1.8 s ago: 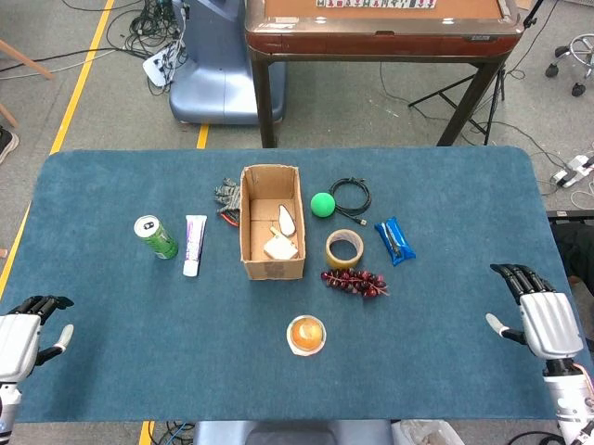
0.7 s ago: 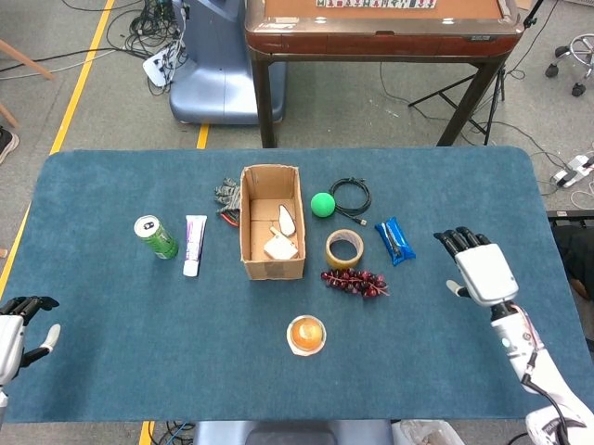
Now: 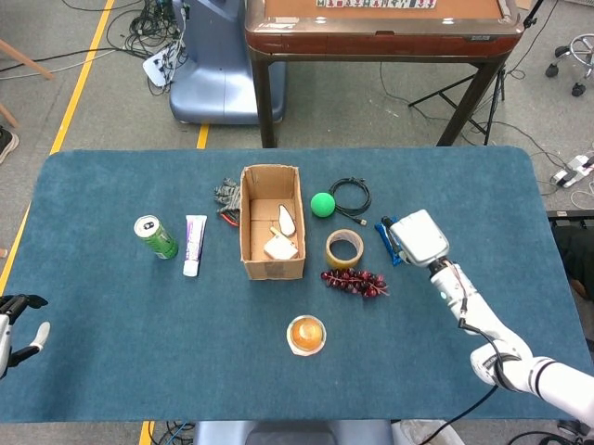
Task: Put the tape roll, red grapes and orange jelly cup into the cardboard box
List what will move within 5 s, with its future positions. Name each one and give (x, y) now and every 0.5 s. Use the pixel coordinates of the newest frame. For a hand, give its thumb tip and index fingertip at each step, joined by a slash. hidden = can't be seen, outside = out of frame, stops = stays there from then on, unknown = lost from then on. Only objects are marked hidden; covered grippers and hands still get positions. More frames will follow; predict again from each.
yellow tape roll: (344, 249) (344, 249) (344, 249) (344, 249) (345, 248) (352, 240) (357, 220) (335, 204) (301, 224) (272, 243) (261, 247)
left robot hand: (46, 324)/(47, 302) (37, 323)/(36, 302) (15, 322)/(12, 301) (8, 322)/(6, 301) (6, 322)/(3, 301) (9, 322)/(6, 301) stops
right robot hand: (394, 252)/(382, 221) (377, 260)/(362, 234) (360, 259)/(346, 238) (358, 261)/(345, 243) (358, 259)/(349, 246) (365, 252)/(354, 239) (371, 235)/(360, 221) (350, 222)/(339, 206) (317, 235)/(303, 215) (308, 247)/(291, 222) (348, 263)/(330, 234)

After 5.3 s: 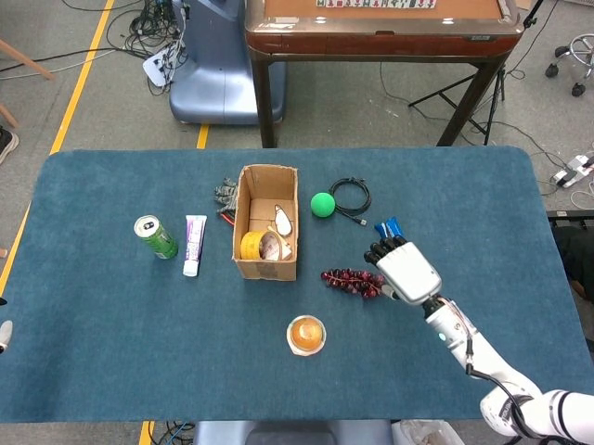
red grapes: (355, 282) (355, 282) (355, 282) (353, 283) (348, 286) (363, 273) (357, 245) (330, 220) (294, 220) (280, 241) (281, 241)
right robot hand: (382, 287)/(366, 256) (386, 305)/(359, 265) (378, 301)/(352, 261) (369, 296)/(347, 264) (365, 295)/(350, 272) (377, 286)/(360, 261) (373, 261)/(355, 234) (348, 235)/(329, 207) (310, 231)/(287, 199) (297, 241)/(267, 203) (313, 283)/(278, 257)

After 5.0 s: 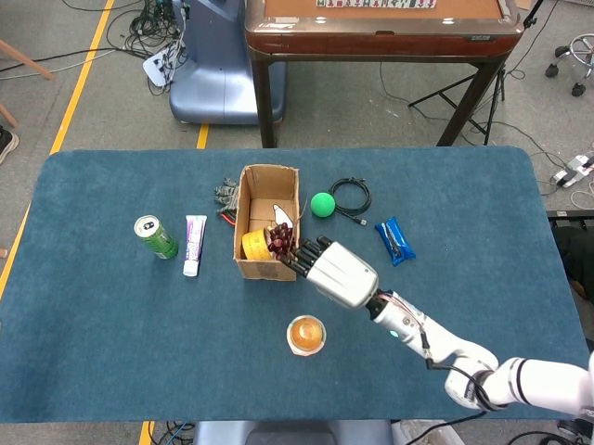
orange jelly cup: (306, 335) (306, 335) (306, 335) (306, 335) (306, 335) (306, 335) (307, 335) (311, 335) (309, 321) (296, 283) (285, 244)
right robot hand: (313, 283)/(278, 257) (331, 318)/(295, 289) (338, 337)/(301, 310) (330, 341)/(295, 315) (326, 345)/(289, 320) (323, 345)/(289, 321) (322, 345)/(288, 321) (326, 344)/(292, 318) (325, 333)/(292, 305) (314, 298)/(283, 266) (303, 262)/(275, 226)

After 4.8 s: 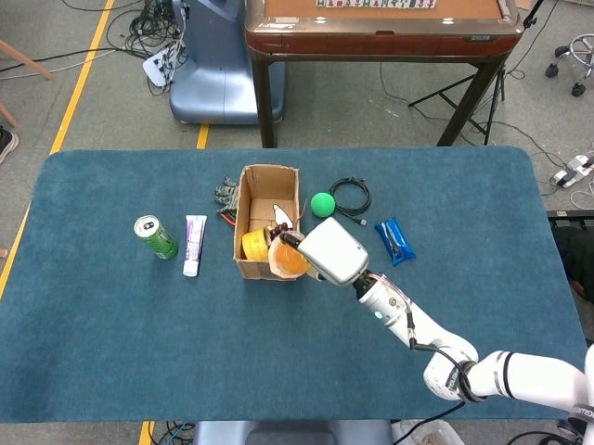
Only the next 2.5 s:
orange jelly cup: (291, 255) (275, 228) (254, 221) (262, 205) (265, 201) (265, 201)
left robot hand: outside outside outside (2, 324)/(0, 303) (33, 327)/(33, 306) (48, 328)/(48, 308)
right robot hand: (311, 273)/(281, 237) (292, 246)/(266, 209) (283, 239)/(250, 194) (348, 246)/(335, 215) (444, 278)/(447, 253) (513, 305)/(523, 283)

